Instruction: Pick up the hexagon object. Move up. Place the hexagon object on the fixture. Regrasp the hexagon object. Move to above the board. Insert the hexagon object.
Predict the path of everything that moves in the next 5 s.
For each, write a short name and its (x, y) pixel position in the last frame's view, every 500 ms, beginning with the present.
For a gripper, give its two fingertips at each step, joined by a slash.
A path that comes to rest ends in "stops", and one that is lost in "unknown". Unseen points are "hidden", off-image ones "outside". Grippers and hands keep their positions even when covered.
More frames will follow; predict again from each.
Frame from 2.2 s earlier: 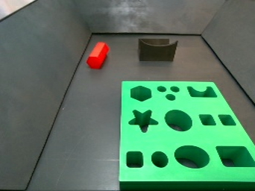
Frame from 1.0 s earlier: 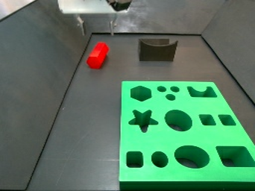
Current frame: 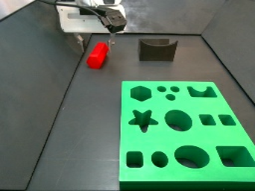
red hexagonal peg: (98, 55) (97, 55) (95, 55) (93, 55) (94, 54) (94, 48) (94, 40) (93, 34) (92, 28) (91, 21) (89, 12)
gripper: (110, 52)/(87, 52) (108, 56)/(86, 55) (103, 59)/(89, 59) (102, 58)/(92, 58) (102, 58)/(92, 58) (102, 52)/(92, 52) (102, 44)/(91, 44) (102, 38)/(91, 37) (102, 32)/(91, 31) (101, 26)/(90, 26) (100, 18)/(88, 18)

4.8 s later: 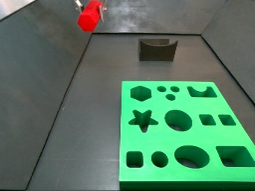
red hexagonal peg: (90, 16) (88, 6) (96, 0) (108, 0) (118, 0) (129, 0) (143, 0) (153, 0) (158, 8) (157, 26) (158, 37)
gripper: (100, 21)/(89, 21) (99, 10)/(87, 10) (106, 2)/(93, 2) outside outside outside (149, 2)/(137, 2) (160, 3)/(148, 2) (164, 11)/(153, 11) (162, 35)/(151, 35) (162, 45)/(152, 45)

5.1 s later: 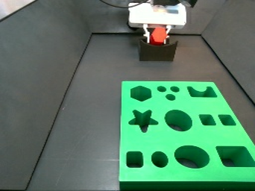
gripper: (162, 45)/(152, 45) (169, 44)/(147, 43) (173, 26)/(149, 25) (177, 14)/(151, 11) (182, 2)/outside (181, 3)/outside (180, 1)/outside outside outside outside outside

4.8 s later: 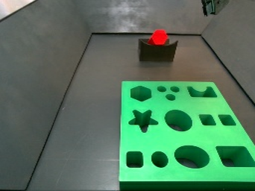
red hexagonal peg: (158, 40) (158, 40) (158, 40) (158, 40) (158, 40) (158, 40) (158, 40) (158, 40) (157, 34) (159, 23) (160, 8)
gripper: outside outside outside outside (173, 4)/(146, 3) (169, 23)/(144, 22) (168, 37)/(144, 38) (167, 43)/(145, 43) (162, 39)/(152, 39) (164, 24)/(153, 24) (167, 7)/(155, 7)

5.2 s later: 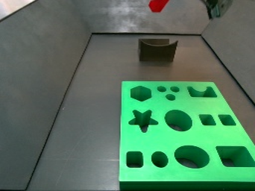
red hexagonal peg: (160, 2) hidden hidden hidden hidden hidden (123, 3) (127, 16) (131, 29) (130, 44) (129, 51)
gripper: outside outside outside outside outside outside outside outside (144, 27)/(122, 25) (140, 44)/(120, 43) (140, 49)/(121, 49)

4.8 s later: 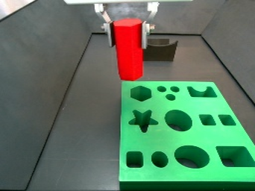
red hexagonal peg: (129, 49) (129, 54) (130, 59) (135, 61) (142, 62) (147, 64) (143, 71) (142, 71) (141, 72) (141, 72) (142, 73)
gripper: (140, 47)/(120, 47) (139, 52)/(120, 51) (140, 58)/(121, 56) (144, 60)/(125, 59) (152, 59)/(134, 58) (157, 63)/(139, 63) (152, 69)/(134, 68) (151, 69)/(133, 68) (150, 70)/(132, 68) (150, 70)/(133, 68) (152, 72)/(135, 70)

